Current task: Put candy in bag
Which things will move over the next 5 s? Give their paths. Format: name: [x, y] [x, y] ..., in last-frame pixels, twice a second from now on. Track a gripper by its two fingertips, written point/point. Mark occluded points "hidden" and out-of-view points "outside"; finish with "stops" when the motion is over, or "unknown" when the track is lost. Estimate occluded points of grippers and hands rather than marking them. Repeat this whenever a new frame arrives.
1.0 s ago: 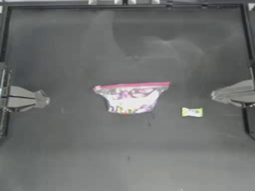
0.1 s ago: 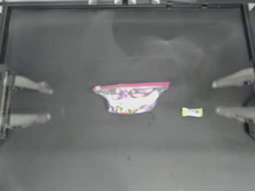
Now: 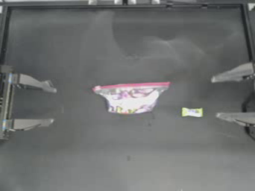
left gripper: [57, 91]/[54, 120] [60, 81]/[60, 109] [62, 78]/[64, 105] [64, 77]/[66, 103] [66, 77]/[70, 102] [68, 76]/[72, 100] [69, 74]/[73, 99] stops
right gripper: [212, 80]/[216, 115] [193, 75]/[196, 106] [158, 68]/[157, 96] [135, 67]/[135, 95] [118, 70]/[120, 97] [109, 71]/[112, 98] [102, 73]/[106, 99] [98, 75]/[102, 100] [95, 77]/[99, 101] [96, 79]/[100, 102] [96, 81]/[99, 102]

